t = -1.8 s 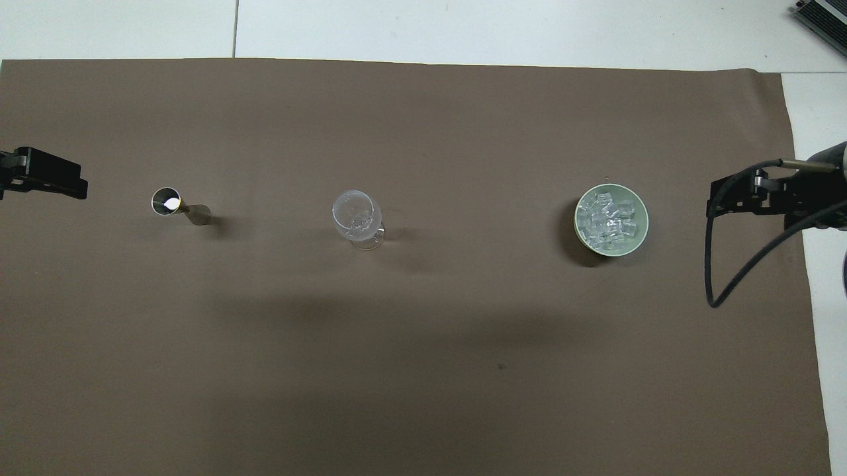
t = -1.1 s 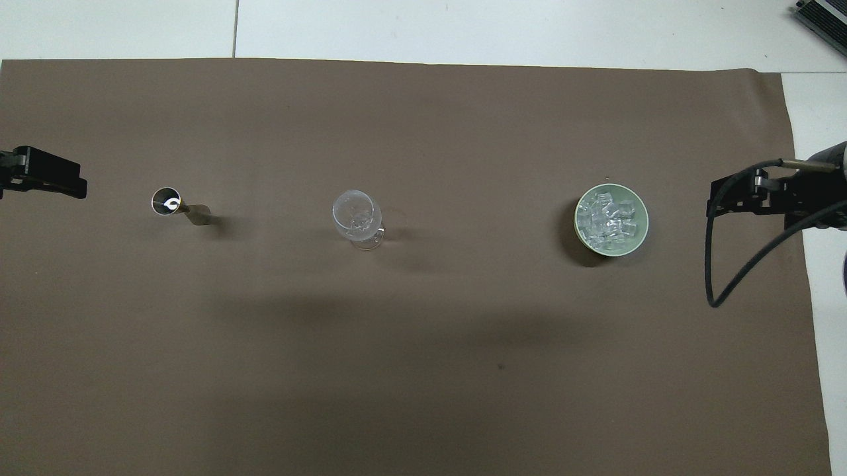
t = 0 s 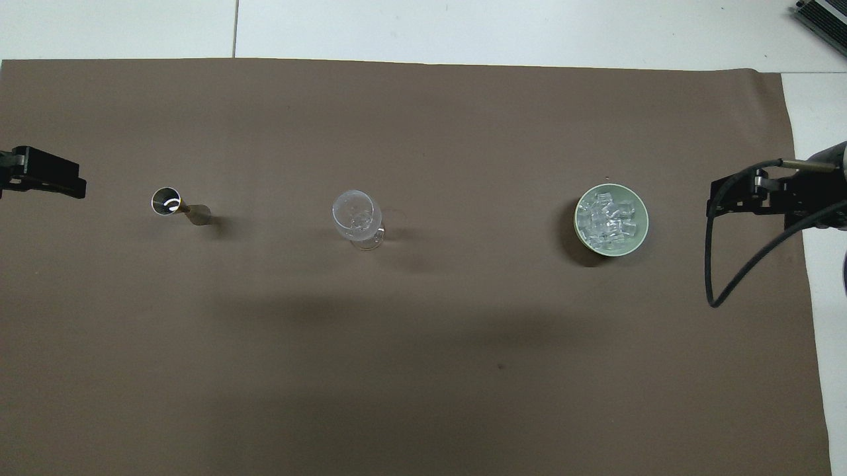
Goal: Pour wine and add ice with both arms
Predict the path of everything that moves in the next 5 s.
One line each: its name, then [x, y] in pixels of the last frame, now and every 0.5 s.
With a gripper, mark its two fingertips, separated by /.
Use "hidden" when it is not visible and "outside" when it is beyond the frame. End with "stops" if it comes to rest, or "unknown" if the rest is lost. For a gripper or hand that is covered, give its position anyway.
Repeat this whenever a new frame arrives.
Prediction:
robot's left gripper: [78, 188]/outside [78, 188]/outside [75, 182]/outside [45, 184]/outside [52, 189]/[21, 153] [78, 205]/[67, 163] [110, 227]/[110, 183] [154, 230]/[157, 187] [156, 232]/[156, 186] [169, 227]/[167, 182] [182, 227]/[180, 188]

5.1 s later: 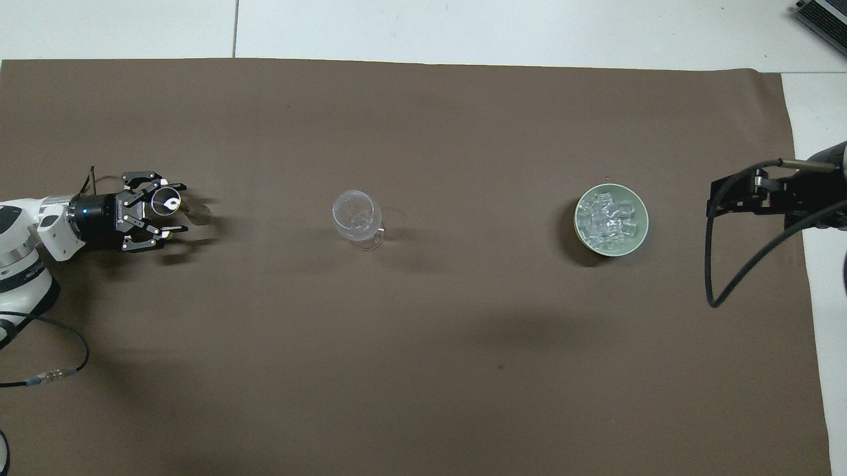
metal jigger: [179, 206] [179, 206] [179, 205] [176, 200] [166, 181] [211, 168] [249, 175] [273, 183] [298, 189] [301, 194] [300, 198]
robot's left gripper: [184, 226]/[183, 188] [190, 218]/[189, 196] [191, 213]/[190, 201] [191, 211]/[191, 200] [180, 192]/[180, 181] [220, 175]/[221, 162] [265, 187]/[266, 174] [279, 194]/[278, 181] [309, 199]/[308, 186] [302, 204]/[301, 191] [299, 209]/[298, 196]

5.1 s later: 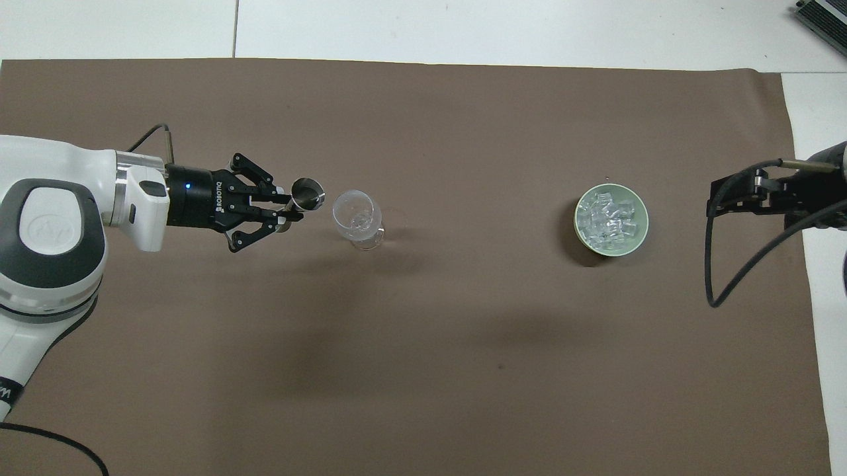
metal jigger: [300, 200] [312, 201] [312, 200] [317, 200] [321, 203] [322, 205] [325, 205] [324, 205] [320, 203] [326, 203] [327, 201]

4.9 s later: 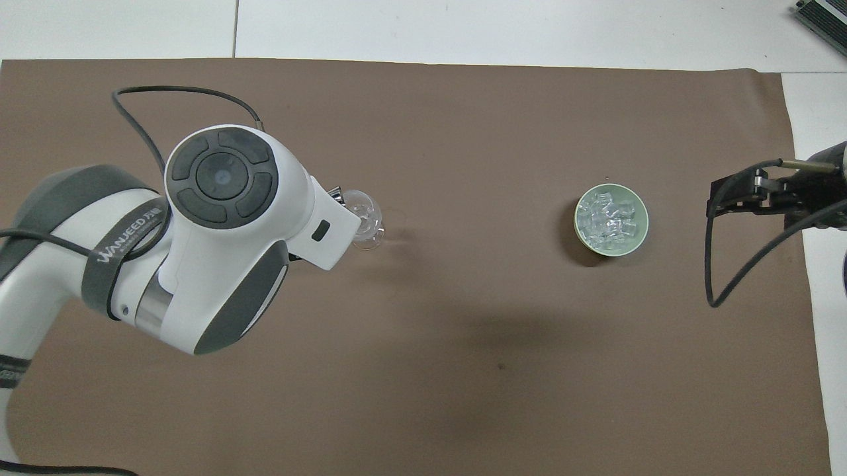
metal jigger: [327, 202] [327, 197] [251, 176] [167, 174] [118, 204] [125, 218] [127, 222] stops
robot's left gripper: [302, 217]/[299, 204] [302, 213]/[299, 199] [236, 189]/[232, 177] [162, 186]/[161, 175] [129, 213]/[129, 203] [139, 226]/[138, 216] [140, 230]/[140, 220] [142, 231]/[141, 220] [140, 233]/[139, 216] [117, 237]/[116, 208] [49, 247]/[51, 215]

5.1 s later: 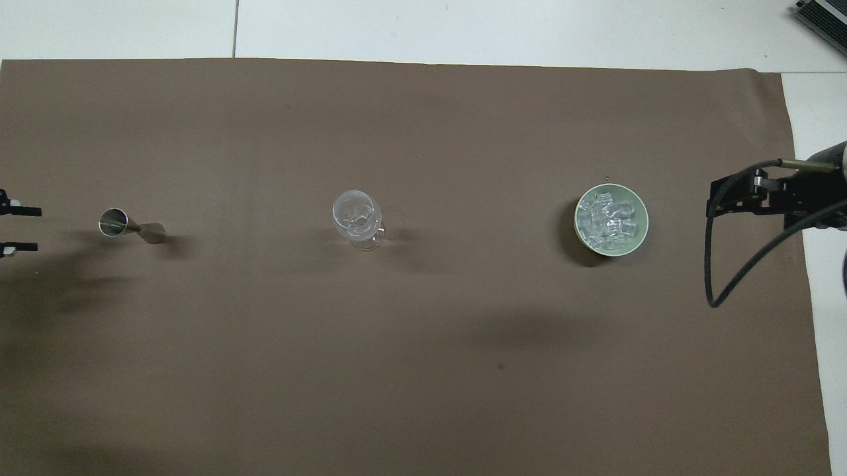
robot's left gripper: [36, 246]/[39, 214] [47, 222]/[47, 189] [90, 196]/[57, 170] [114, 176]/[55, 164] [107, 188]/[40, 184] [85, 191]/[12, 193] [73, 195]/outside [63, 190]/outside [73, 195]/outside stops
robot's right gripper: [785, 222]/[711, 209] [787, 222]/[714, 209] [768, 206]/[699, 195] [710, 196]/[651, 191] [674, 211]/[622, 210] [635, 208]/[588, 211] [637, 207]/[596, 213] [625, 209]/[593, 214] [615, 210]/[600, 212] [622, 199]/[607, 201] [633, 186]/[617, 186]

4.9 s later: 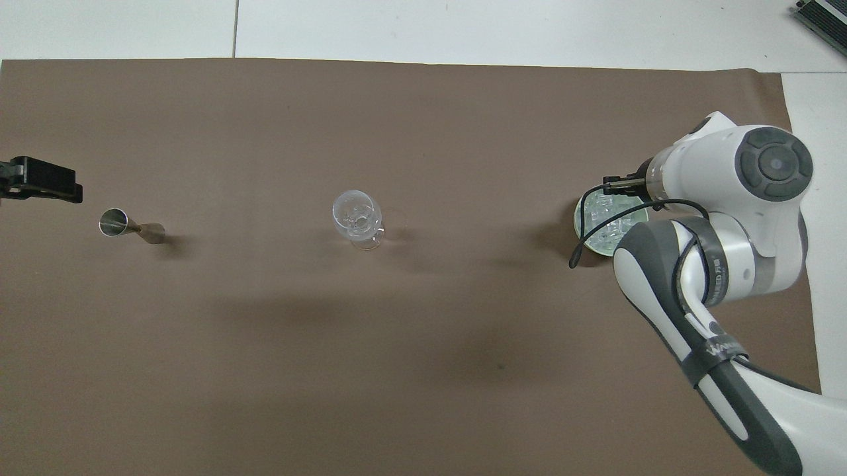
robot's left gripper: [75, 193]/outside [53, 184]/outside [47, 185]/outside [48, 186]/outside [53, 185]/outside [53, 185]/outside [54, 185]/outside [58, 185]/outside [58, 185]/outside [49, 184]/outside [56, 185]/outside
robot's right gripper: [632, 187]/[616, 187] [649, 176]/[632, 177] [599, 184]/[581, 182] [497, 189]/[479, 184] [400, 202]/[381, 196] [357, 214]/[339, 208] [355, 212]/[337, 206] [352, 211]/[334, 206] [357, 213]/[340, 208] [366, 214]/[334, 204] [388, 202]/[337, 185]

